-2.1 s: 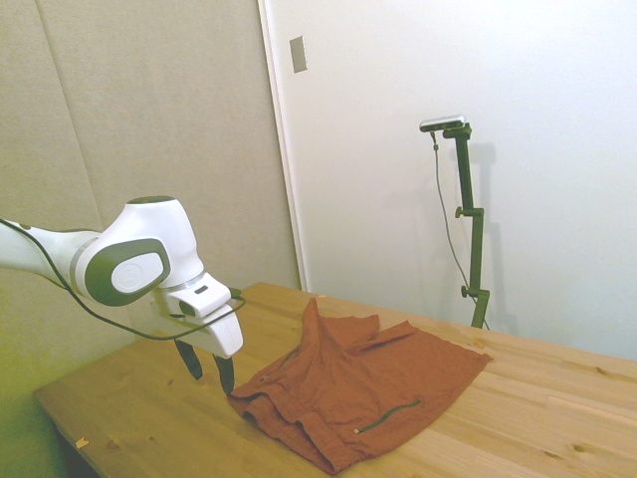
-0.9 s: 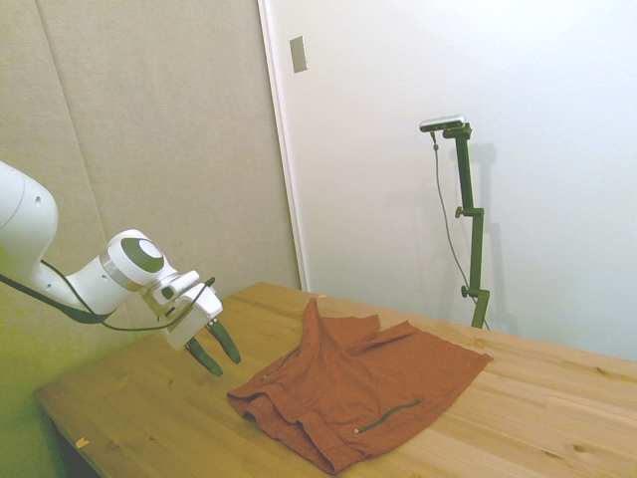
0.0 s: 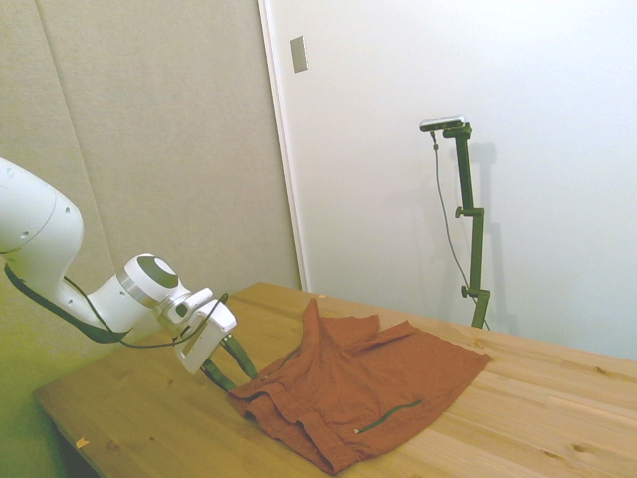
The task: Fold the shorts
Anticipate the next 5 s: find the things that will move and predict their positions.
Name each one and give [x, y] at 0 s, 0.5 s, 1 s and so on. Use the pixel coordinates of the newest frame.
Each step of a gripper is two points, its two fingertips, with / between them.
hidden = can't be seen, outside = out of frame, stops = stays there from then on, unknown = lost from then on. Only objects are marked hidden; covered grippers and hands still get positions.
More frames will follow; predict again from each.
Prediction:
rust-orange shorts: [356, 386] [357, 386] [357, 386] [357, 386] [354, 385] [352, 384] [366, 388] stops
gripper: [253, 375]/[238, 391] [254, 380]/[240, 394] [250, 388]/[242, 395] [246, 394]/[245, 395] [232, 366]/[230, 366] [244, 347]/[244, 347] [300, 357]/[300, 357] [351, 450]/[351, 450] [368, 454]/[356, 443] [281, 370]/[260, 374] [268, 346]/[248, 367]

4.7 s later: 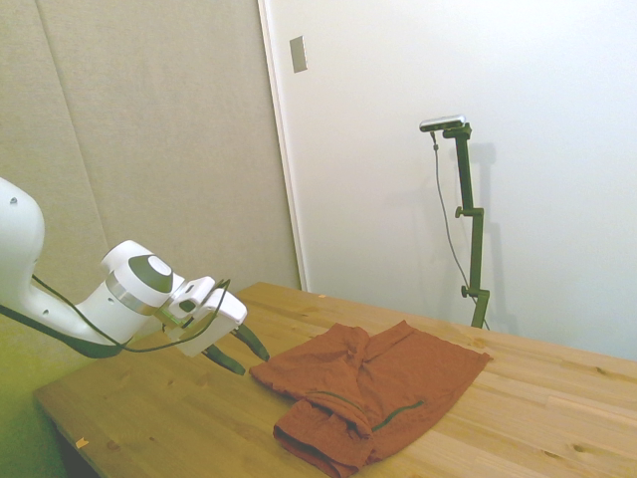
rust-orange shorts: [368, 391] [368, 391] [368, 391] [368, 391] [370, 391] [370, 391] [369, 390] [369, 390] [369, 390] [375, 388] [382, 391]
gripper: [266, 355]/[244, 368] [270, 352]/[251, 374] [255, 345]/[236, 365] [262, 355]/[242, 375] [293, 353]/[274, 372] [288, 343]/[269, 362] [285, 347]/[269, 363] [284, 359]/[277, 366] [280, 364]/[279, 364] [328, 317]/[328, 317] [413, 305]/[413, 305]

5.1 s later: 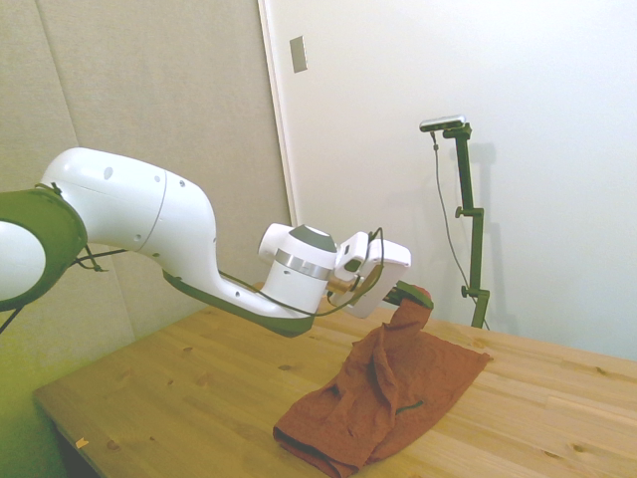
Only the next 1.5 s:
gripper: [425, 305]/[425, 305] [467, 313]/[467, 313] [485, 316]/[478, 321] [440, 329]/[422, 331]

